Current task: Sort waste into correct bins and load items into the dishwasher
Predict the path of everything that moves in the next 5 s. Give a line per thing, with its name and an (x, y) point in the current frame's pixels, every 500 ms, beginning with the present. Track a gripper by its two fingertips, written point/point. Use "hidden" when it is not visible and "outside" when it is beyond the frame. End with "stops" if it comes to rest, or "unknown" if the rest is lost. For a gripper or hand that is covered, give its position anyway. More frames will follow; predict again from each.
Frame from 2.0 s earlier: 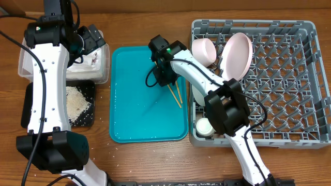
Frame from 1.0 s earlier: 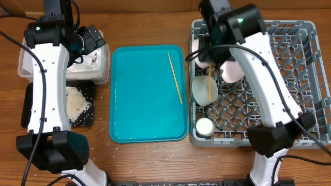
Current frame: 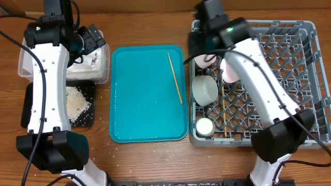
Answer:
wooden chopstick: (175, 78) (175, 78) (175, 78) (174, 73) (172, 61) (208, 73) (226, 102) (228, 109) stops
robot's right gripper: (190, 46)/(201, 44) (165, 72)/(174, 69) (171, 76)/(179, 73) (172, 81)/(174, 81) (171, 66)/(171, 66) (209, 64)/(209, 64) (224, 95)/(234, 93) (226, 72)/(261, 74) (283, 81)/(323, 92) (262, 101)/(294, 104) (244, 106)/(271, 105)

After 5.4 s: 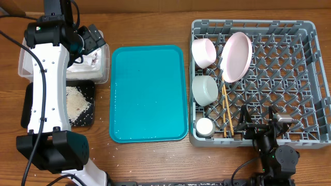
robot's left gripper: (77, 58)/(100, 42) (77, 58)/(100, 42) (77, 58)/(100, 42) (75, 56)/(98, 39) (75, 45)/(108, 44) (82, 99)/(112, 99) (85, 109)/(114, 109) stops

